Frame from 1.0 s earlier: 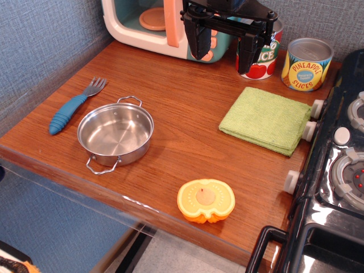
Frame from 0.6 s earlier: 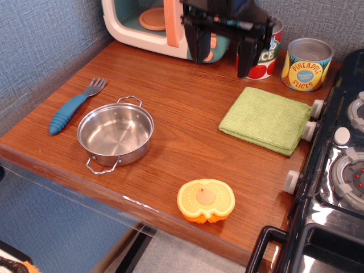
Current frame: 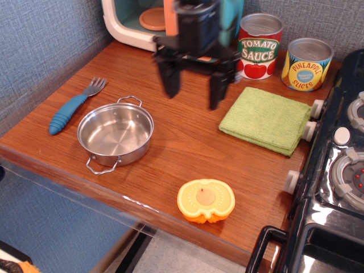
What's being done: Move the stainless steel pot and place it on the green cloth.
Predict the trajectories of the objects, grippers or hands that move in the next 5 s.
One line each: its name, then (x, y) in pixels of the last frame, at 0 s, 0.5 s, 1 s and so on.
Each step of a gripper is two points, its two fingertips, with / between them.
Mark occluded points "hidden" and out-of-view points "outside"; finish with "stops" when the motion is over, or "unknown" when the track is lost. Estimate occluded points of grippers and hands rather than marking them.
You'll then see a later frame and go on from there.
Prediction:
stainless steel pot: (115, 134) (115, 134) (115, 134) (115, 134) (115, 134) (115, 134) (122, 137) (123, 122) (179, 78) (251, 89) (272, 106)
black robot gripper: (171, 97)/(214, 109) (145, 112)/(188, 124) (142, 131)/(185, 140) (135, 135)/(176, 147) (131, 143)/(172, 157) (137, 149)/(168, 160) (147, 152)/(159, 157) (150, 132)/(160, 138) (208, 90)/(216, 95) (278, 101)/(286, 106) (297, 121)/(307, 126)

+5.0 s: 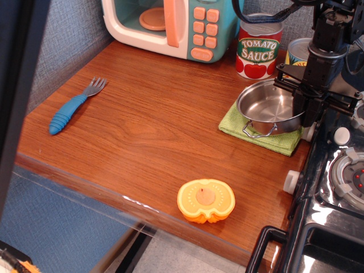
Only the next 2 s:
stainless steel pot: (272, 106) (266, 101) (259, 96) (268, 108) (268, 108)
black robot gripper: (297, 121)/(307, 126) (290, 113)/(300, 118) (283, 105)/(293, 110) (269, 90)/(304, 100) (225, 40)/(274, 47)

